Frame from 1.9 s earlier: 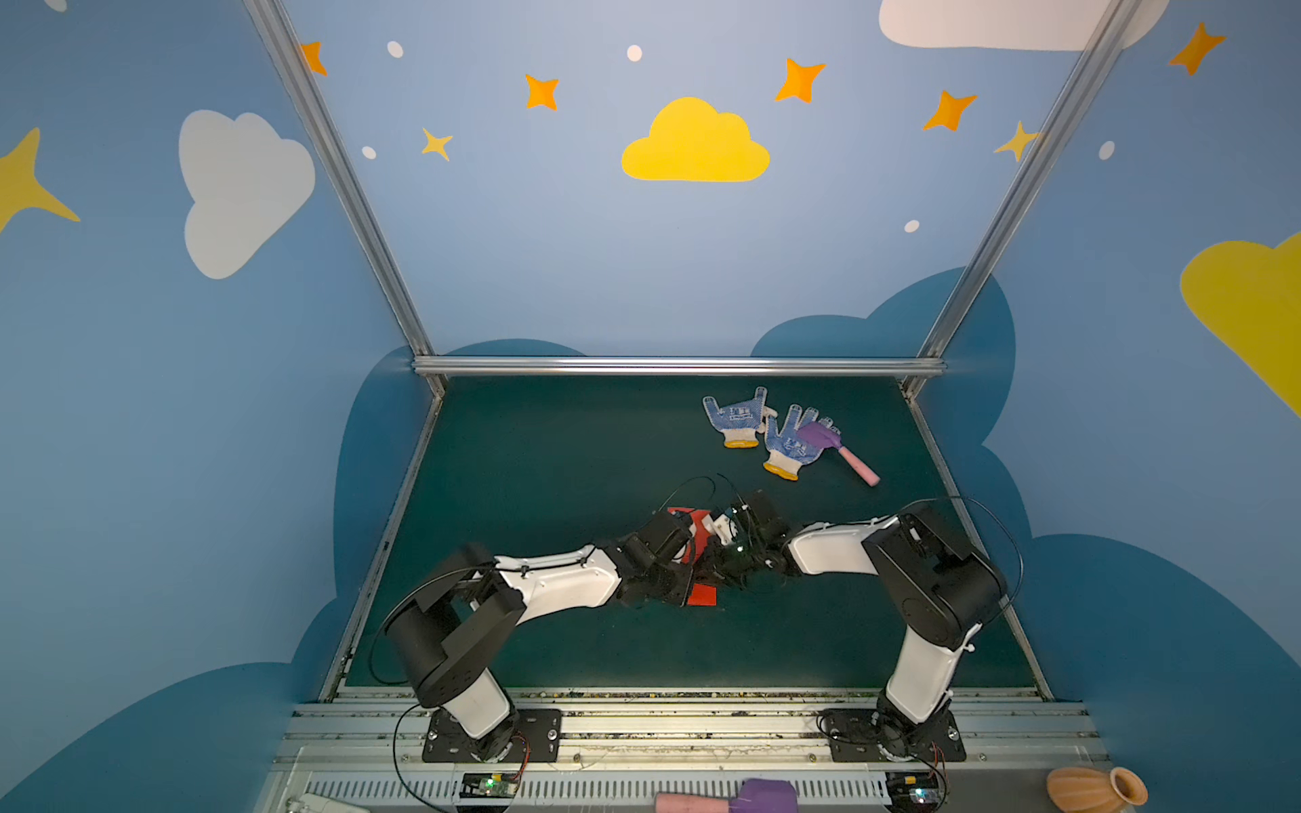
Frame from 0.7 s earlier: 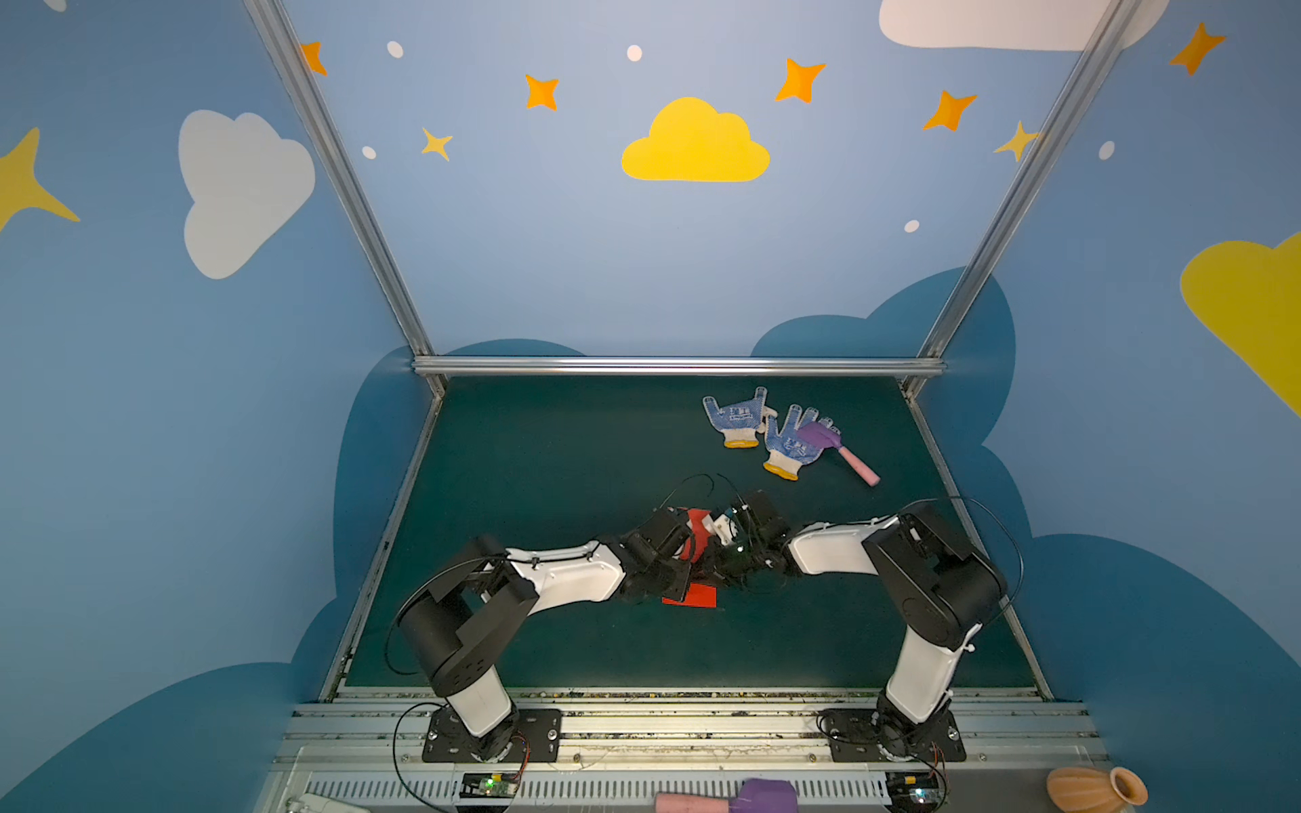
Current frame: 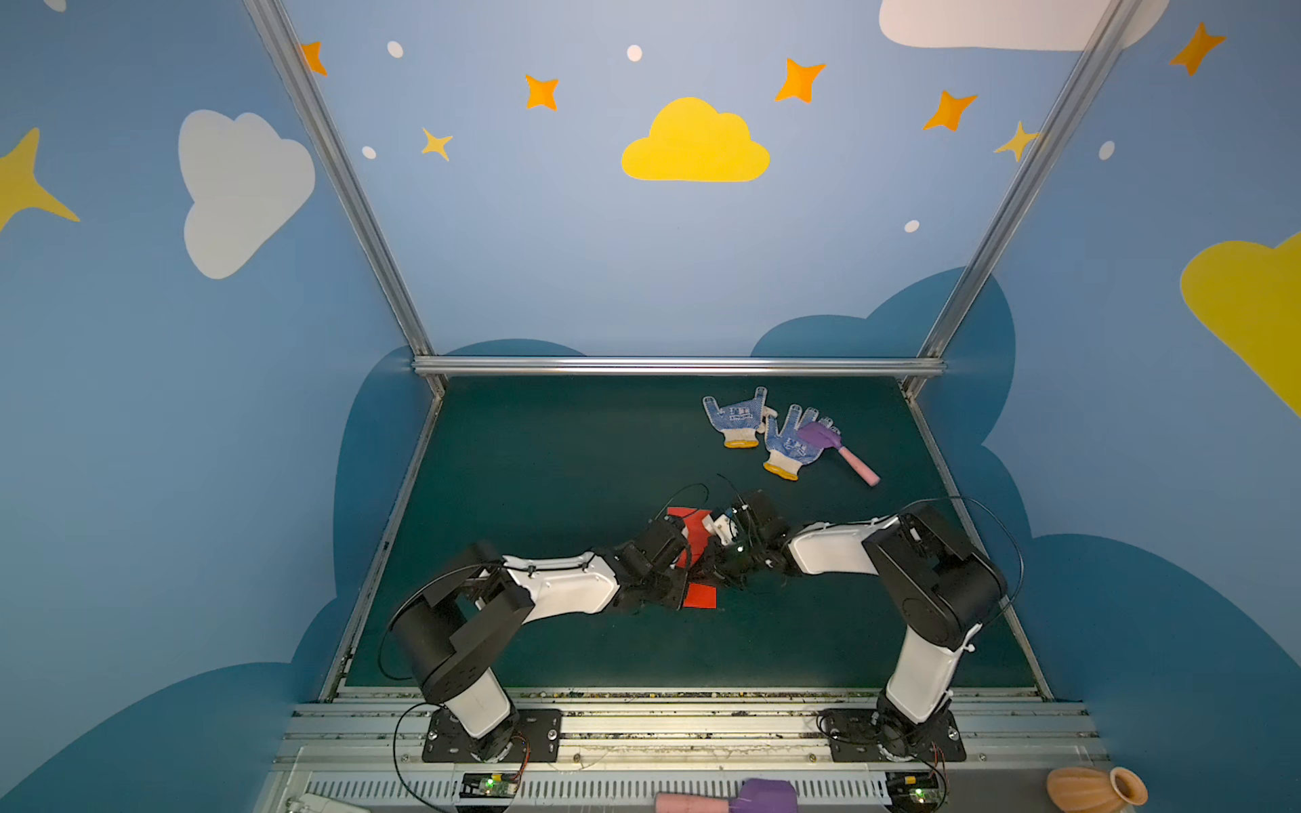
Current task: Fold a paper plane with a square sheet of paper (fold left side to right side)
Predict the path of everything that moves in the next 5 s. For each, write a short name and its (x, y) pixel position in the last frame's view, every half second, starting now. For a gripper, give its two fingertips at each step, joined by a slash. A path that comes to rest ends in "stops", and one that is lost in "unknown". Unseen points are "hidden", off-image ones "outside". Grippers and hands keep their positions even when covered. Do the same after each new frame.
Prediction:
right gripper: (685, 575)/(689, 579) (685, 575)/(689, 579) (685, 575)/(689, 579) (685, 575)/(689, 579) (695, 570)/(699, 574) (705, 560)/(709, 565) (693, 557)/(698, 563) (694, 562)/(698, 566) (695, 563)/(699, 567) (707, 558)/(711, 563) (723, 551)/(727, 558)

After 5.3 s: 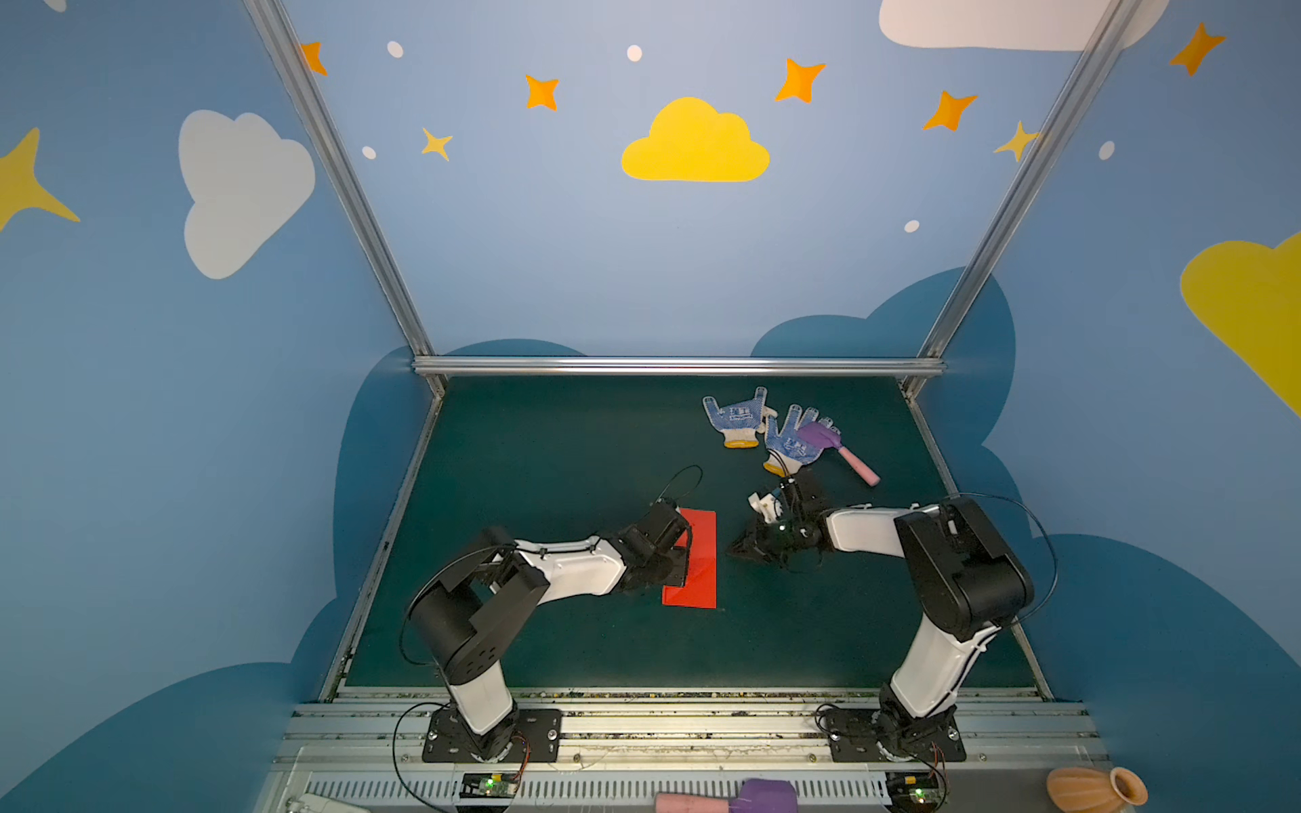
red folded paper: (691, 557) (691, 557) (691, 557) (691, 557) (691, 557) (691, 557) (691, 557) (691, 555) (685, 551) (655, 518) (673, 550)
left gripper: (685, 581)/(679, 585) (685, 581)/(679, 585) (685, 581)/(679, 585) (685, 581)/(679, 585) (685, 581)/(679, 585) (682, 546)/(676, 563) (691, 537)/(685, 547) (703, 537)/(697, 545) (677, 541)/(673, 547) (675, 512)/(663, 516) (770, 523)/(763, 532)
right gripper: (732, 547)/(736, 555) (713, 549)/(725, 561) (699, 548)/(716, 563) (705, 540)/(719, 555) (705, 549)/(718, 563) (705, 552)/(718, 565) (707, 553)/(718, 565) (707, 553)/(718, 565) (707, 553)/(718, 565) (732, 543)/(740, 551) (772, 542)/(781, 550)

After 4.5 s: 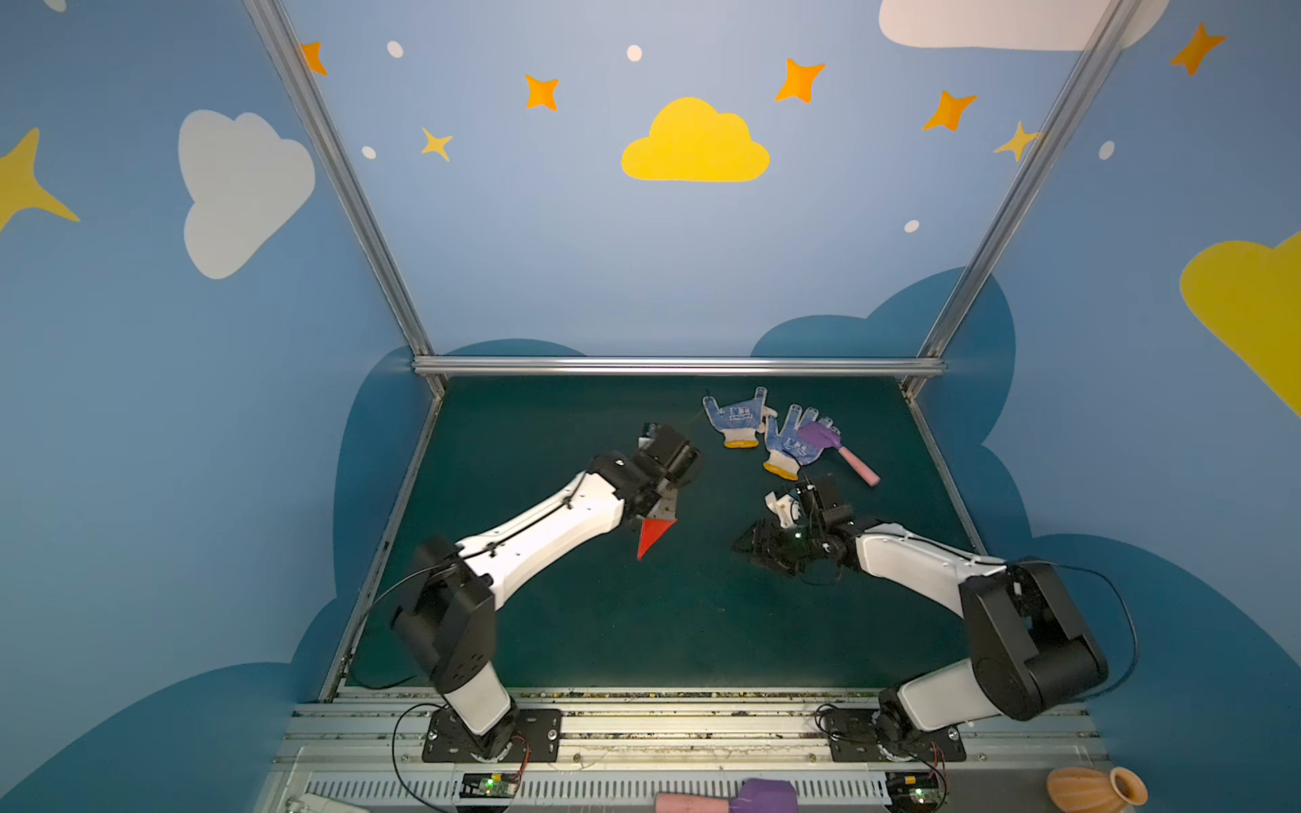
red folded paper: (655, 518) (673, 550) (673, 553) (671, 555) (686, 552) (707, 548) stops
left gripper: (675, 512)/(663, 516) (770, 523)/(763, 532) (700, 516)/(692, 526) (642, 504)/(635, 516) (634, 506)/(628, 520) (652, 510)/(645, 522) (663, 520)/(659, 532) (666, 524)/(662, 536) (655, 511)/(650, 524) (622, 494)/(616, 507) (602, 490)/(596, 502)
right gripper: (732, 543)/(740, 551) (772, 542)/(781, 550) (748, 560)/(757, 568) (669, 576)/(677, 582) (682, 581)/(690, 587) (720, 552)/(730, 558) (731, 510)/(741, 516) (720, 507)/(731, 513) (703, 518)/(716, 521) (684, 574)/(696, 579) (674, 614)/(685, 622)

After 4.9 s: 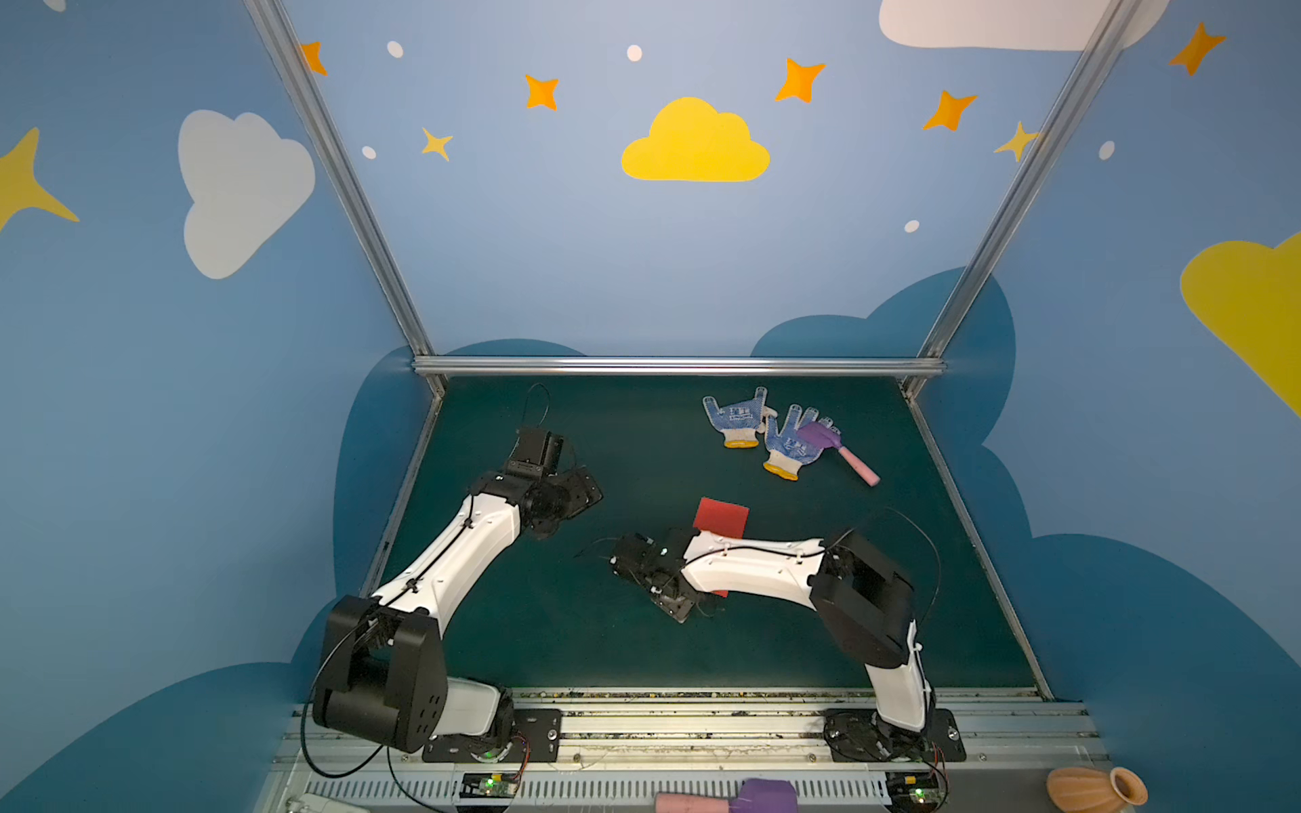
red folded paper: (712, 547) (720, 539) (728, 528) (726, 521) (726, 526) (726, 526) (726, 526) (726, 526) (724, 530) (701, 553) (697, 556)
left gripper: (602, 490)/(596, 502) (604, 490)/(598, 502) (608, 488)/(602, 500) (610, 488)/(604, 500) (629, 497)/(623, 509) (641, 503)/(636, 517) (649, 502)/(643, 517) (650, 500)/(644, 513) (650, 500)/(644, 512) (657, 500)/(650, 514) (663, 500)/(657, 513)
right gripper: (673, 614)/(683, 622) (679, 614)/(693, 620) (689, 610)/(703, 616) (691, 588)/(702, 594) (714, 591)/(724, 597) (752, 519)/(761, 527) (747, 517)/(763, 530) (741, 520)/(759, 533) (742, 528)/(750, 537) (718, 545)/(726, 551) (716, 556)/(724, 562)

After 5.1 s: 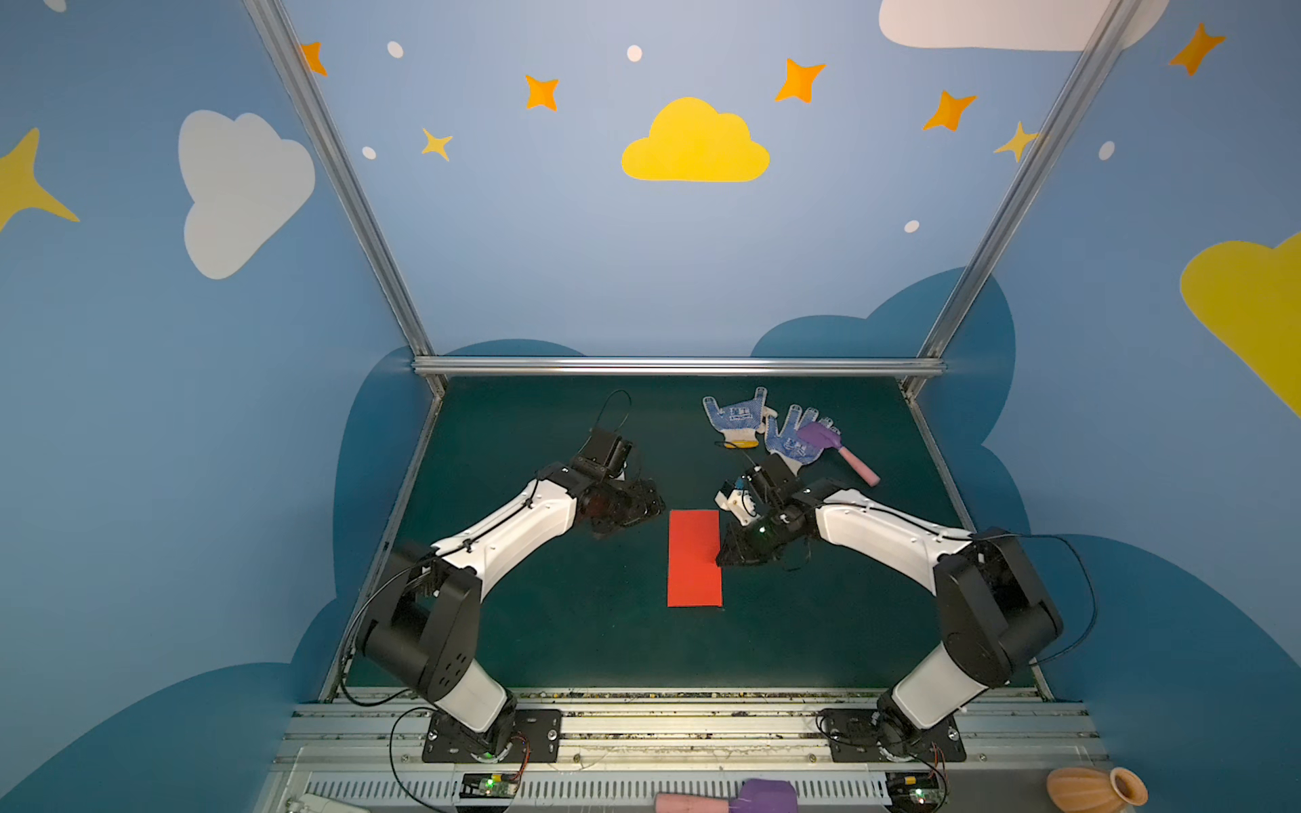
left gripper: (665, 500)/(659, 512) (681, 498)/(675, 507) (697, 504)/(689, 512) (710, 519)/(702, 527) (712, 525)/(704, 533) (691, 529)/(683, 537) (688, 536)/(681, 544) (685, 543)/(679, 552) (682, 550)/(676, 558) (674, 555)/(668, 562) (666, 558)/(660, 566)
right gripper: (716, 559)/(724, 565) (712, 561)/(720, 567) (716, 563)/(724, 567) (716, 563)/(724, 567) (716, 563)/(724, 567) (718, 563)/(726, 567) (718, 562)/(726, 567) (718, 561)/(726, 567) (716, 560)/(724, 566) (699, 579)/(709, 586) (678, 608)/(690, 617)

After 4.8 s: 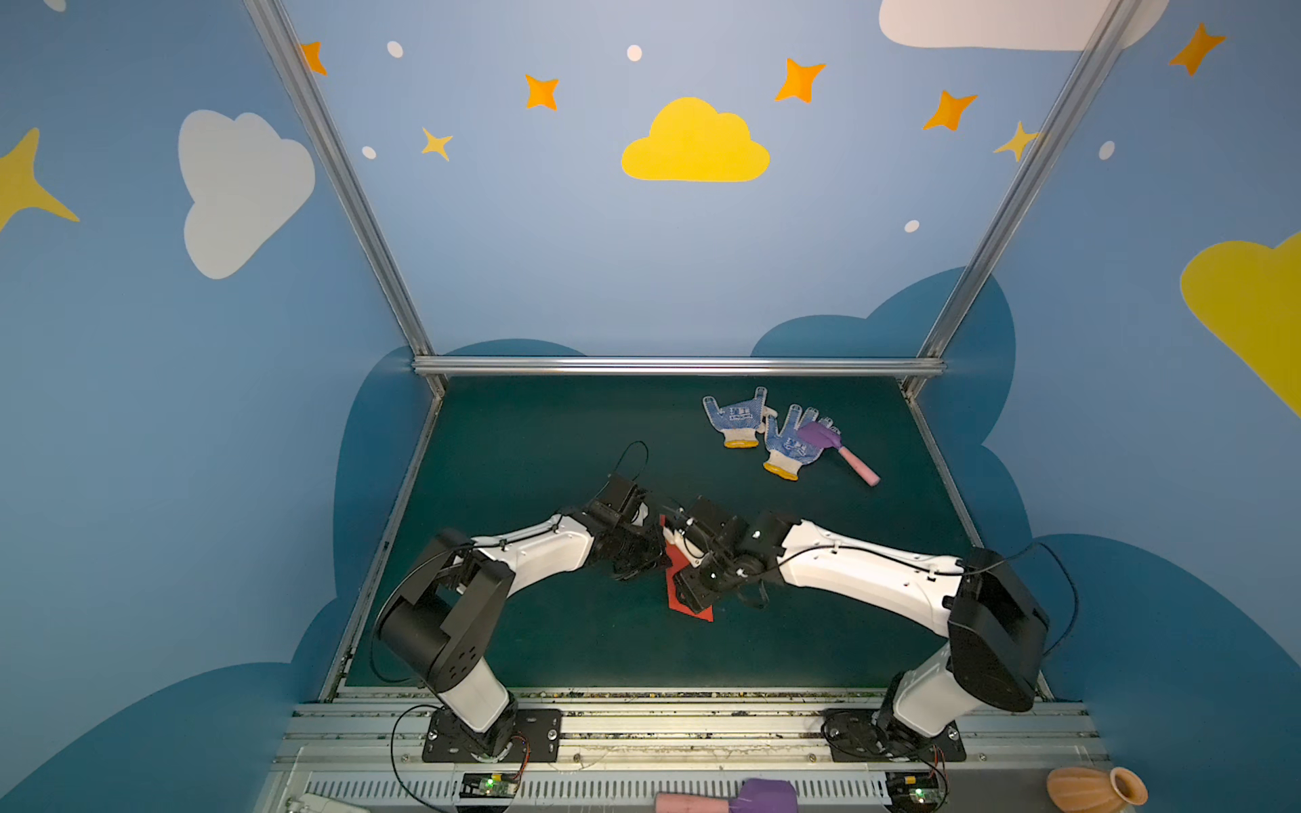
left gripper: (667, 557)/(661, 565) (665, 560)/(659, 568) (666, 562)/(660, 570) (669, 561)/(663, 569) (670, 557)/(664, 565) (669, 554)/(663, 562) (669, 551)/(663, 559) (670, 555)/(664, 563) (670, 553)/(664, 562) (683, 532)/(675, 542) (702, 533)/(694, 543)
right gripper: (683, 602)/(695, 610) (673, 616)/(684, 624) (676, 628)/(686, 636) (674, 644)/(684, 652) (672, 649)/(682, 657) (676, 643)/(687, 651) (679, 636)/(689, 644) (681, 621)/(692, 629) (692, 619)/(702, 626) stops

